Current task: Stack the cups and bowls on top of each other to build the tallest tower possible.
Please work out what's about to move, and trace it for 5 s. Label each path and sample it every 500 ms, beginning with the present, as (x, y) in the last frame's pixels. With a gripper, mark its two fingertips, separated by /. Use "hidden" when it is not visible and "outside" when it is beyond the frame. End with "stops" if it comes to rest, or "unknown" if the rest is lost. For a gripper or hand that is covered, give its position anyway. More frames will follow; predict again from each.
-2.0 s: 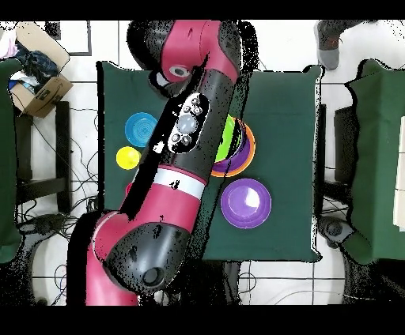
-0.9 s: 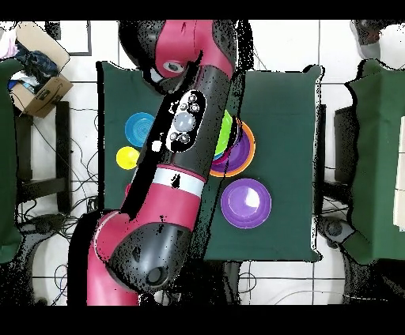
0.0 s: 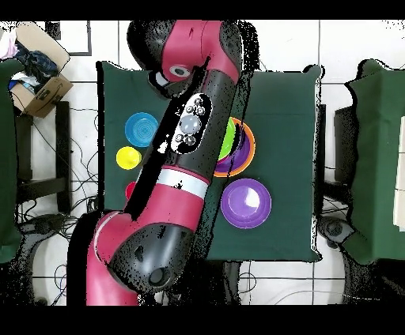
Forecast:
green bowl: (211, 135) (211, 135) (212, 134) (213, 134) (216, 136) (219, 139) (219, 140) (219, 139) stops
gripper: (200, 111)/(200, 111) (198, 111)/(198, 111) (199, 108)/(199, 108) (200, 108)/(200, 108) (207, 112)/(207, 112) (211, 114)/(211, 114) (209, 114)/(209, 114) (207, 114)/(207, 114) (205, 115)/(205, 115) stops

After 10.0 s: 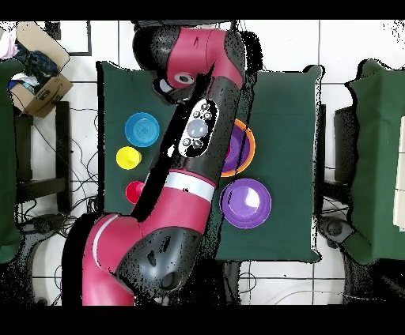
green bowl: hidden (218, 125) (220, 124) (221, 125) (222, 127) (222, 129) (223, 131) hidden hidden hidden hidden
gripper: (199, 110)/(206, 120) (206, 110)/(212, 119) (209, 109)/(216, 118) (209, 108)/(216, 118) (205, 103)/(212, 113) (202, 102)/(209, 112) (202, 107)/(208, 117) (202, 109)/(209, 119) (201, 109)/(207, 119) stops

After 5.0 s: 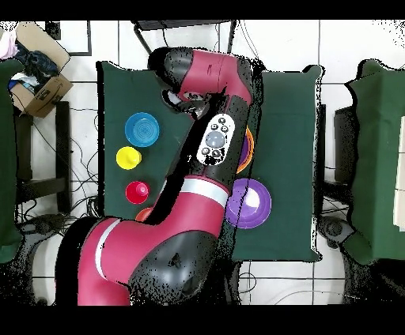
gripper: (199, 110)/(205, 120) (194, 111)/(201, 120) (193, 111)/(200, 120) (200, 116)/(200, 116) (201, 115)/(201, 115) (200, 117)/(200, 117) (198, 112)/(198, 112) (199, 114)/(199, 114) (207, 129)/(207, 129) (208, 134)/(208, 134) (209, 133)/(209, 133)

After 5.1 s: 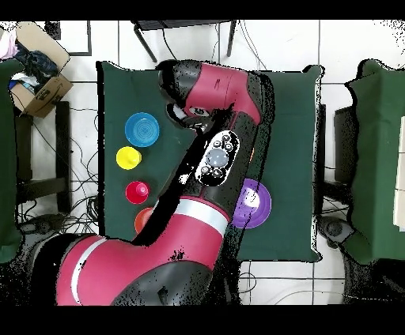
gripper: (209, 132)/(209, 132) (210, 128)/(210, 128) (210, 128)/(210, 128) (210, 128)/(210, 128) (208, 129)/(208, 129) (202, 129)/(202, 129) stops

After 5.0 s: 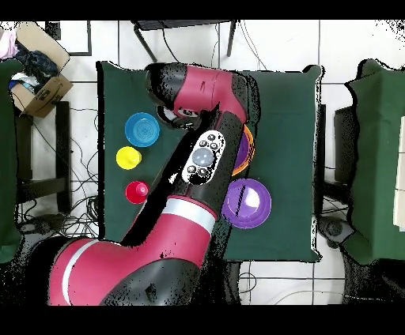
gripper: (202, 129)/(202, 129) (202, 130)/(202, 130) (203, 131)/(203, 131) (204, 131)/(204, 131) (209, 128)/(209, 128) (210, 128)/(210, 128) (211, 129)/(211, 129) (210, 131)/(210, 131) stops

